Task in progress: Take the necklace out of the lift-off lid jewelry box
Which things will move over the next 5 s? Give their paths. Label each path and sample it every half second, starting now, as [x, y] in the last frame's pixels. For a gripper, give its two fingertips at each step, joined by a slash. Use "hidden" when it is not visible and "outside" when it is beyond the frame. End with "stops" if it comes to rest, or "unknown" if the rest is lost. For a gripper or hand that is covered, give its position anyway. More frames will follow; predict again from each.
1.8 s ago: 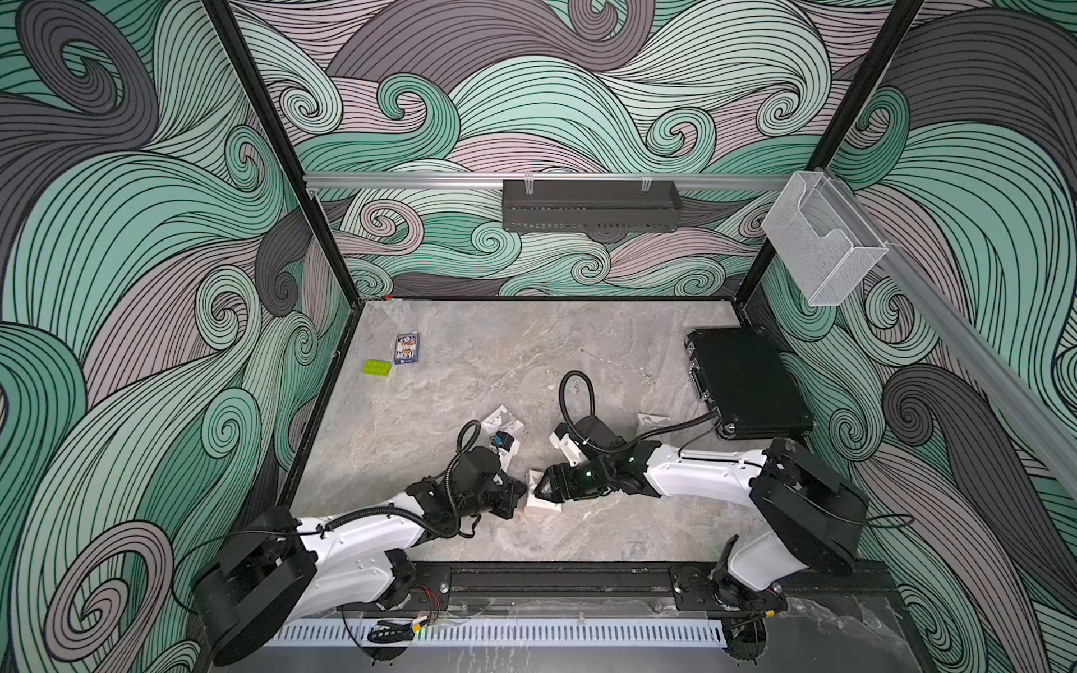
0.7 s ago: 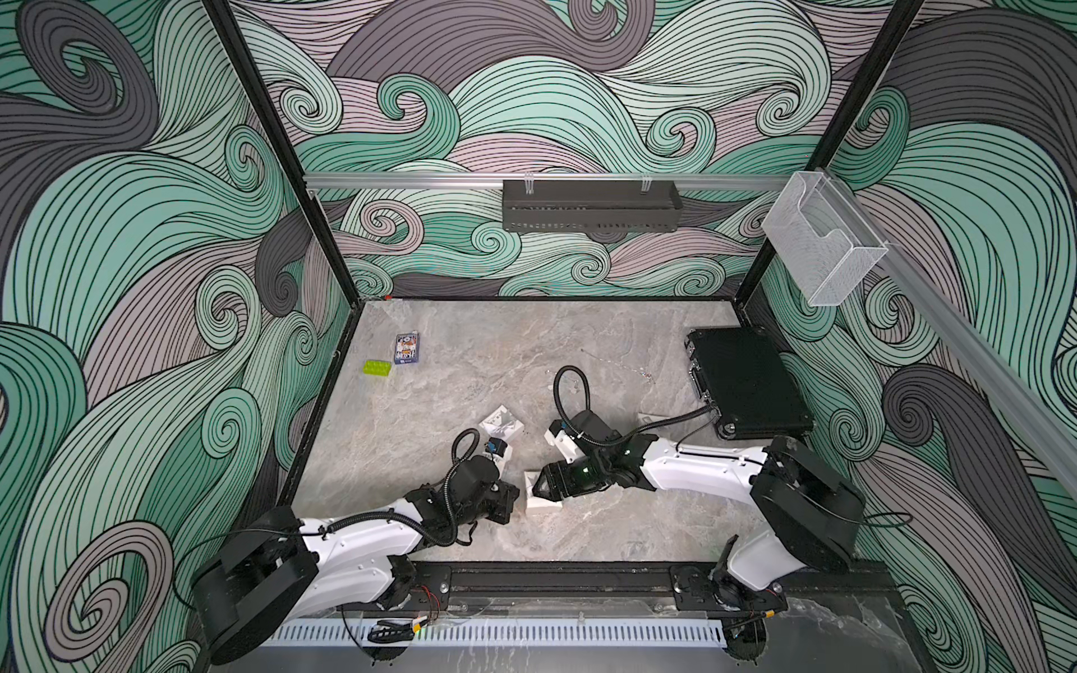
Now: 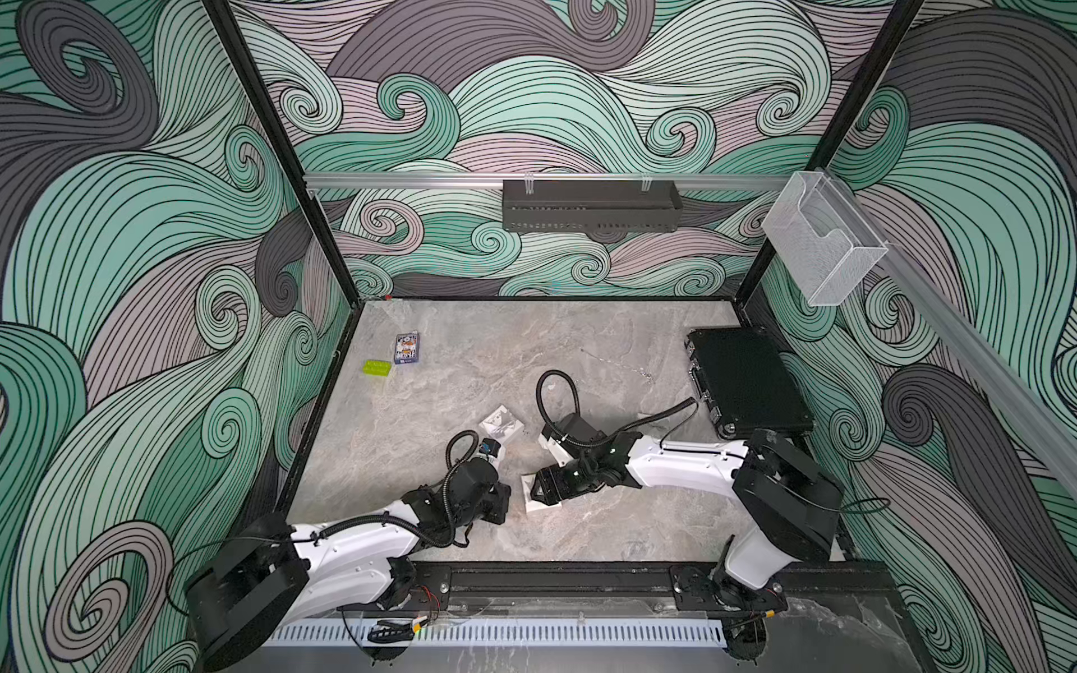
white lid with silver bow: [501, 424] [501, 424] [501, 424] [501, 424] [501, 424] [501, 424] [503, 427] [507, 430] [511, 435] [517, 440] [523, 450]
white jewelry box base: [501, 429] [501, 429] [501, 429] [501, 429] [501, 429] [501, 429] [503, 430] [507, 433] [511, 438] [517, 444] [523, 454]
small white box: [538, 491] hidden hidden hidden [636, 431] hidden hidden hidden hidden hidden hidden
robot's left gripper: [507, 492]/[509, 493] [491, 481]/[493, 482] [474, 478]/[491, 479] [473, 477]/[491, 478] [473, 471]/[494, 473] [463, 432]/[493, 430] [487, 412]/[511, 412] [508, 421]/[527, 422] [489, 402]/[516, 404] [499, 417]/[524, 418] [536, 442]/[557, 445]
robot's right gripper: [534, 496]/[559, 489] [529, 503]/[565, 480] [536, 505]/[565, 485] [591, 443]/[619, 438] [619, 432]/[655, 430] [599, 438]/[634, 429] [592, 463]/[622, 452] [590, 473]/[620, 461] [585, 476]/[613, 463] stops

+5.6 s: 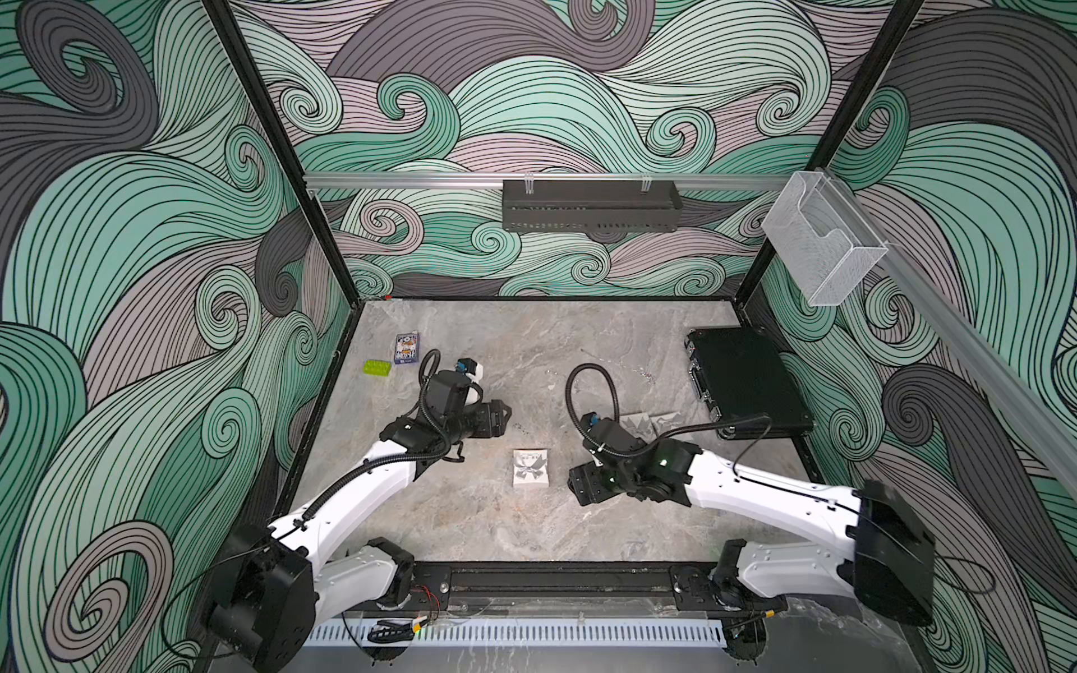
white lid with silver bow: [530, 466] hidden hidden hidden hidden hidden hidden [545, 449] [567, 424] stops
white jewelry box base: [530, 471] hidden hidden hidden hidden hidden hidden [542, 453] [564, 426] [562, 416] [558, 418]
robot's left gripper: [481, 412]/[511, 412] [455, 429]/[486, 426] [455, 427]/[486, 423] [454, 428]/[485, 424] [452, 428]/[484, 424] [452, 429]/[483, 425] [451, 430]/[482, 425] [478, 427]/[504, 427] [527, 424]/[540, 439] [536, 420]/[545, 437] [543, 415]/[548, 434]
robot's right gripper: [570, 485]/[604, 471] [517, 477]/[553, 461] [511, 480]/[549, 464] [507, 479]/[542, 462] [506, 480]/[538, 460] [501, 475]/[535, 456] [509, 476]/[538, 460] [539, 461]/[567, 450] [566, 426]/[581, 423] [565, 413]/[567, 408] [562, 421]/[560, 413]

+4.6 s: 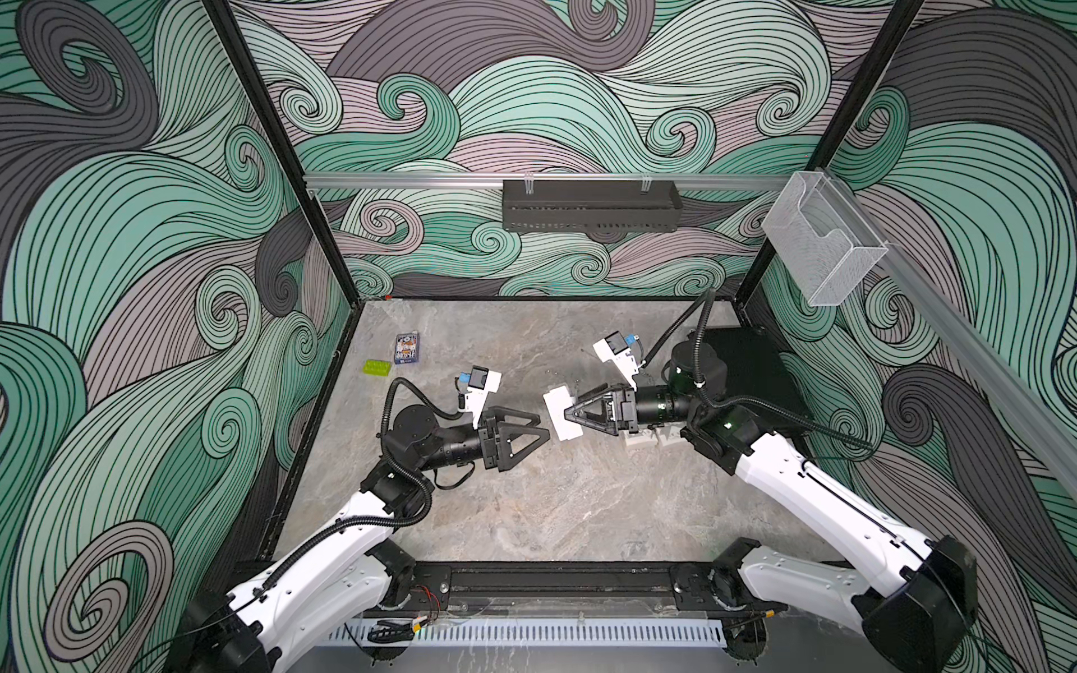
white lid with silver bow: [565, 412] [560, 419] [560, 418] [560, 418] [577, 412] [599, 434] [610, 472] [609, 481] stops
white jewelry box base: [562, 414] [557, 419] [556, 419] [556, 419] [549, 419] [548, 423] [552, 427] [557, 435] [558, 447] stops
robot's left gripper: [539, 419]/[547, 435] [543, 413]/[548, 431] [545, 413]/[550, 428] [543, 413]/[548, 426] [539, 414]/[546, 426] [540, 417]/[548, 428] [541, 419]/[549, 431] [547, 424]/[553, 438] [553, 436]/[551, 458] stops
robot's right gripper: [565, 415]/[565, 409] [561, 423]/[558, 414] [557, 426]/[554, 417] [558, 423]/[555, 414] [580, 413]/[581, 406] [592, 436]/[613, 436] [597, 478]/[628, 477] [586, 463]/[612, 458] [582, 437]/[587, 433] [580, 440]/[580, 436] [572, 441]/[573, 438]

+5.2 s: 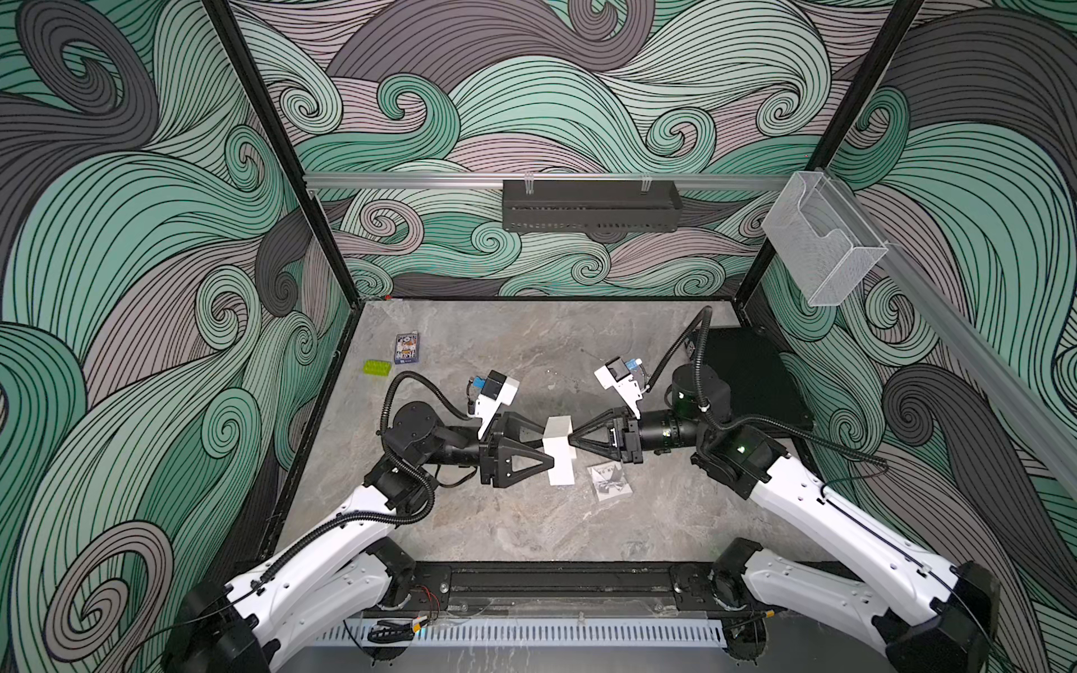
white jewelry box base: [559, 451] [565, 446] [570, 441] [566, 456] [561, 472] [558, 485] [560, 485] [559, 486] [555, 484] stops
dark foam insert: hidden hidden [576, 441] [569, 456] [562, 472] [558, 485] [559, 485] [558, 486] [553, 484] [549, 480] [547, 472]
robot's left gripper: [555, 438]/[553, 461] [555, 437]/[553, 462] [532, 425]/[548, 445] [487, 433]/[519, 436] [481, 451]/[511, 454] [491, 463]/[516, 466] [495, 469]/[520, 473] [502, 471]/[525, 476] [508, 476]/[530, 481] [509, 475]/[530, 480] [514, 467]/[533, 475]
robot's right gripper: [569, 441]/[570, 438] [565, 440]/[565, 440] [584, 437]/[585, 437] [584, 471]/[585, 471] [573, 484]/[579, 482] [559, 482]/[570, 476] [552, 491]/[569, 481] [554, 487]/[559, 484] [548, 480]/[549, 480] [546, 479]/[547, 478] [550, 467]/[551, 466]

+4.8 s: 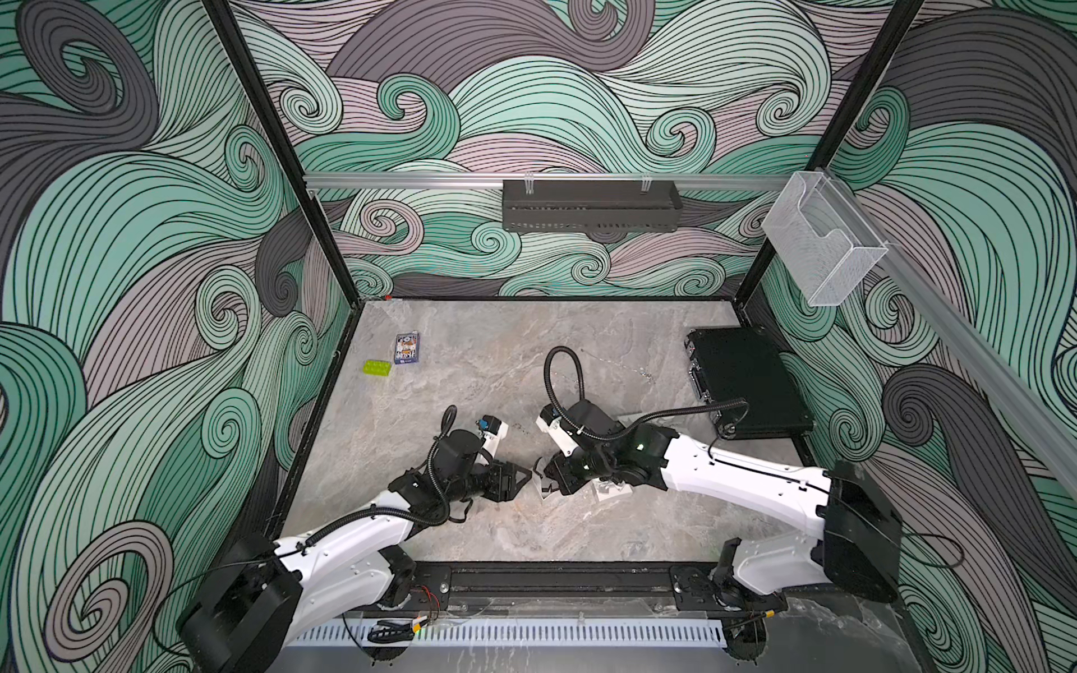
dark foam insert: [547, 476] [547, 466] [545, 461] [545, 452] [553, 434] [566, 415] [575, 404] [582, 399] [596, 419] [611, 456] [602, 474]
thin silver necklace: [545, 486] [550, 481] [554, 479] [557, 476] [559, 475] [558, 477] [556, 479] [552, 476] [545, 454] [532, 395] [530, 394]
robot's left gripper: [510, 469]/[530, 476] [525, 463]/[539, 476] [541, 472]/[549, 487] [556, 465]/[562, 478] [559, 467]/[560, 469] [558, 470]/[559, 472] [556, 475]/[557, 477] [552, 470]/[553, 471] [543, 444]/[545, 445] [528, 388]/[530, 388] [527, 395]/[529, 394]
robot's right gripper: [547, 472]/[548, 472] [549, 461]/[550, 461] [547, 456]/[548, 455] [543, 451]/[544, 450] [554, 432]/[555, 431] [569, 412]/[569, 412] [577, 396]/[578, 395] [586, 396]/[587, 396] [599, 416]/[600, 416] [612, 454]/[614, 453] [604, 472]/[607, 471]

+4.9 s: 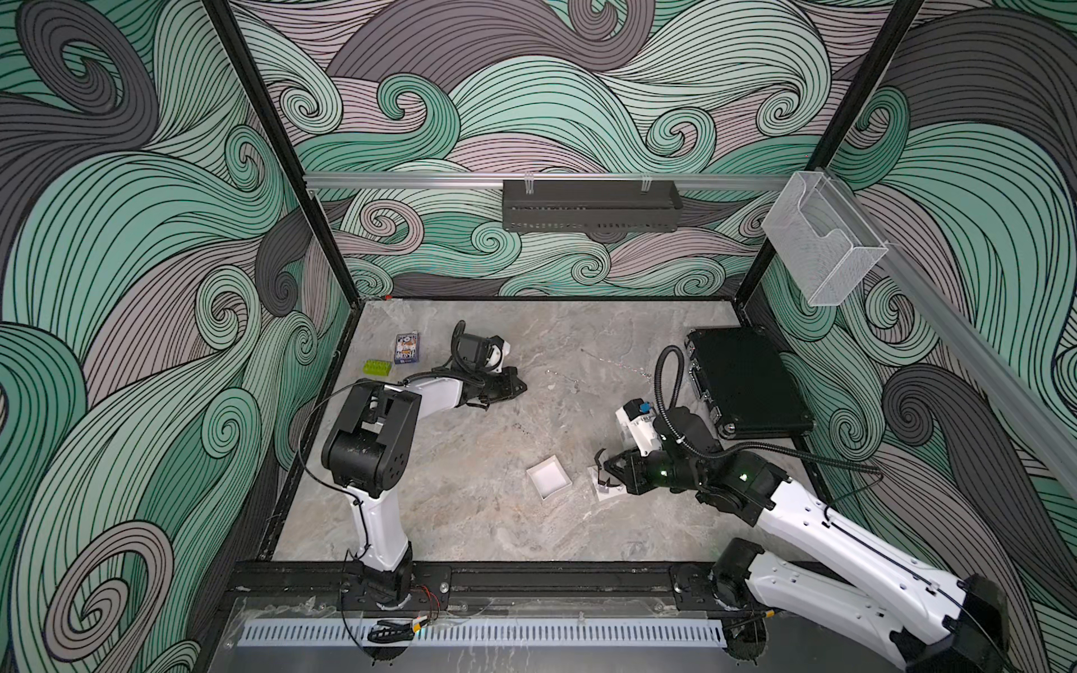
dark foam insert: [604, 469] [595, 485] [578, 475] [560, 469] [556, 471] stops
robot's left gripper: [525, 389]/[526, 388] [536, 392]/[538, 391] [523, 391]/[541, 385] [482, 419]/[505, 415] [471, 431]/[495, 428] stops
robot's right gripper: [605, 467]/[608, 466] [596, 485]/[600, 484] [578, 472]/[582, 470] [552, 469]/[556, 467] [548, 482]/[553, 479] [545, 476]/[550, 473] [544, 476]/[556, 468] [550, 468]/[557, 463] [552, 485]/[557, 482] [550, 490]/[555, 486] [542, 476]/[547, 471]

